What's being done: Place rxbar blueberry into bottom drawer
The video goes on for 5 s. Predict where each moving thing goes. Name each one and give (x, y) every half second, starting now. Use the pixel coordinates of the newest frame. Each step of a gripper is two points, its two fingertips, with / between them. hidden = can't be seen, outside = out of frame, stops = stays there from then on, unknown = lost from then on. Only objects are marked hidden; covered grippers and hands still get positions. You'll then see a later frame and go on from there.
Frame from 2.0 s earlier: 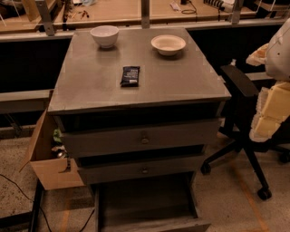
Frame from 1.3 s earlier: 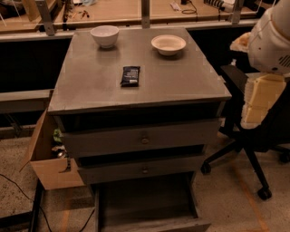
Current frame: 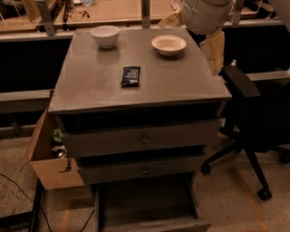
robot gripper with yellow fingers: (159, 26)/(215, 74) (153, 28)/(210, 73) (138, 31)/(197, 68) (124, 37)/(184, 63) (118, 43)/(176, 63) (112, 50)/(168, 63) (112, 60)/(160, 68) (114, 68)/(154, 74) (115, 72)/(154, 76) (121, 75)/(153, 77) (127, 75)/(149, 77)

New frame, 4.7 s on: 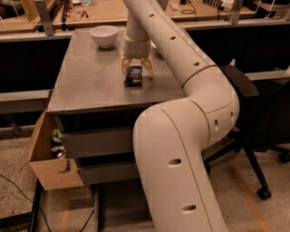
dark blue rxbar snack bar: (134, 76) (137, 75) (135, 75) (131, 75) (127, 76) (126, 75) (129, 75) (129, 75) (131, 74) (133, 70) (134, 60)
robot gripper with yellow fingers: (125, 75)/(151, 77) (129, 75)/(148, 76) (127, 75)/(145, 76) (123, 76)/(141, 76) (119, 76)/(137, 77) (114, 75)/(142, 76) (118, 76)/(143, 77) (115, 75)/(144, 76) (121, 75)/(143, 75) (124, 72)/(143, 72) (125, 62)/(145, 62)

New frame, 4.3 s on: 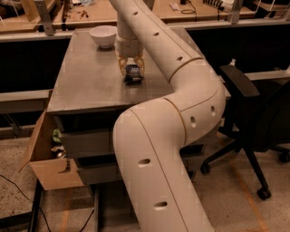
dark blue rxbar snack bar: (133, 73) (134, 63) (134, 53) (136, 50) (140, 59) (144, 68) (147, 84) (148, 105) (151, 128) (154, 152) (153, 160)
robot gripper with yellow fingers: (124, 75)/(142, 75) (124, 65)/(144, 65) (125, 56)/(146, 56) (126, 51)/(148, 53) (131, 59)/(152, 64) (135, 66)/(156, 74) (137, 82)/(157, 93) (139, 101)/(157, 115) (142, 124)/(159, 139) (146, 149)/(161, 163) (146, 159)/(161, 172)

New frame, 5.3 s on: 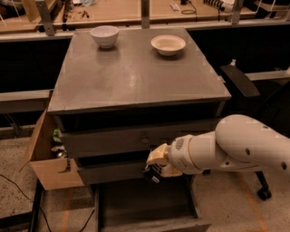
dark blue rxbar snack bar: (154, 165) (157, 162) (158, 168) (160, 177) (161, 184) (161, 190) (160, 193) (159, 196) (158, 197) (158, 199) (157, 201)
robot gripper with yellow fingers: (147, 163)/(161, 174) (152, 161)/(162, 169) (155, 166)/(162, 173) (156, 175)/(163, 181) (157, 182)/(164, 188) (158, 188)/(164, 193) (157, 191)/(163, 196) (156, 194)/(162, 198) (155, 195)/(161, 200) (154, 197)/(160, 201) (153, 199)/(159, 203)

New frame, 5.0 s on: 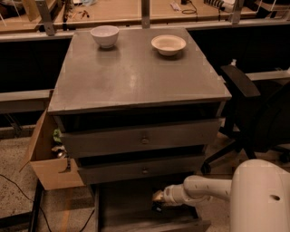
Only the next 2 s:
dark blue rxbar snack bar: (157, 201) (157, 204) (156, 206) (155, 208) (155, 209)
robot gripper with yellow fingers: (153, 199)/(159, 203) (152, 201)/(159, 205) (149, 200)/(161, 205) (145, 196)/(163, 204) (141, 193)/(165, 204)

